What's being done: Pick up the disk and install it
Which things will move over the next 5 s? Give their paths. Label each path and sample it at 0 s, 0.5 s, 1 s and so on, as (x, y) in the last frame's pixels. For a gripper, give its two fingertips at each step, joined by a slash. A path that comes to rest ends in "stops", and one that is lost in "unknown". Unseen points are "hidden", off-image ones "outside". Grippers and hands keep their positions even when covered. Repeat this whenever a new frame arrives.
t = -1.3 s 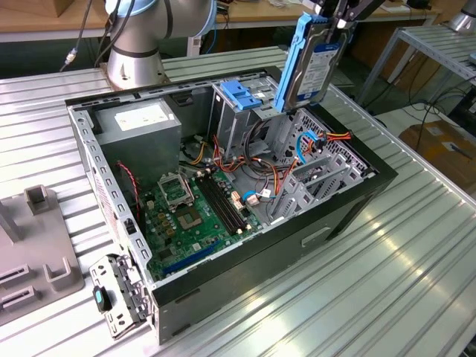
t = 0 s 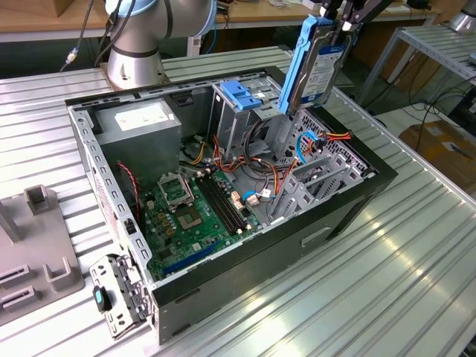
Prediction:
hard disk in blue caddy: (318, 64) (319, 65) (320, 65) (321, 66) (322, 67) (323, 68) (324, 69) (326, 70) stops
gripper: (324, 35)/(336, 43) (326, 36)/(337, 44) (327, 36)/(339, 44) (328, 37)/(340, 45) (329, 38)/(341, 46) (330, 38)/(342, 46) (332, 39)/(343, 47) (332, 40)/(344, 48) stops

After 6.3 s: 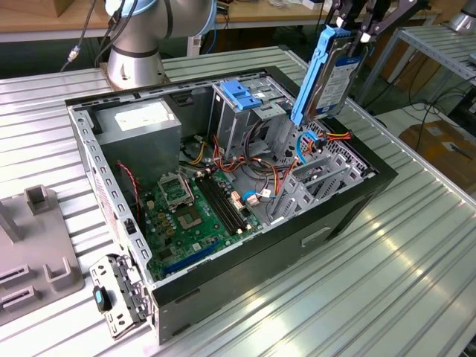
hard disk in blue caddy: (333, 75) (335, 77) (338, 79) (340, 81) (340, 81) (341, 82) (341, 82) (342, 83) (344, 85) (347, 87) (349, 89)
gripper: (340, 45)/(352, 54) (346, 50)/(358, 58) (347, 51)/(360, 59) (348, 51)/(360, 60) (348, 51)/(360, 60) (349, 52)/(361, 60) (349, 52)/(362, 61) (349, 52)/(362, 61) (349, 52)/(362, 61) (352, 54)/(365, 63) (356, 57)/(370, 67)

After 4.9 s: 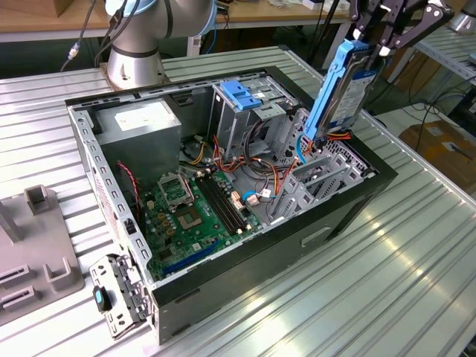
hard disk in blue caddy: (349, 89) (349, 89) (350, 90) (351, 91) (352, 93) (353, 94) (354, 96) (354, 99) (354, 104) (353, 108) (352, 111)
gripper: (355, 57)/(368, 66) (359, 59)/(372, 68) (359, 59)/(372, 69) (359, 60)/(372, 69) (359, 60)/(372, 69) (360, 60)/(373, 69) (363, 63)/(376, 72) (364, 67)/(377, 76) (363, 71)/(377, 81) (364, 77)/(378, 87) (364, 79)/(378, 89)

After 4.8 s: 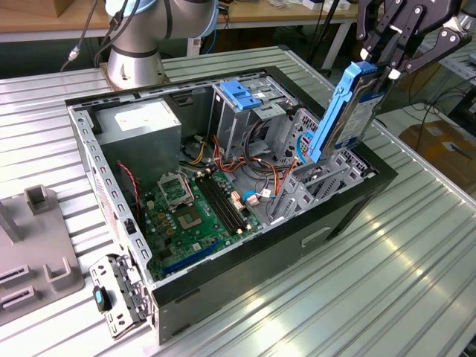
hard disk in blue caddy: (353, 111) (352, 111) (352, 112) (352, 112) (349, 115) (345, 119) (343, 122) (340, 125) (338, 129) stops
gripper: (364, 78)/(379, 89) (364, 79)/(378, 89) (364, 79)/(378, 90) (364, 79)/(378, 90) (363, 81)/(377, 91) (357, 87)/(371, 98) (355, 91)/(368, 101) (351, 95)/(365, 105) (349, 99)/(363, 109) stops

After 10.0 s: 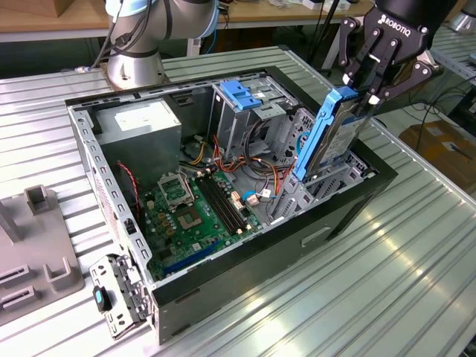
hard disk in blue caddy: (335, 132) (335, 133) (334, 133) (334, 134) (334, 134) (334, 134) (334, 135) (333, 136) (333, 137) (332, 138) (329, 142)
gripper: (347, 102)/(360, 112) (347, 102)/(360, 113) (346, 104)/(359, 114) (346, 104)/(358, 115) (345, 105)/(358, 115) (345, 105)/(358, 116) (345, 105)/(358, 116) (345, 106)/(357, 117) (344, 107)/(357, 118) (343, 108)/(356, 119) (341, 112)/(353, 123)

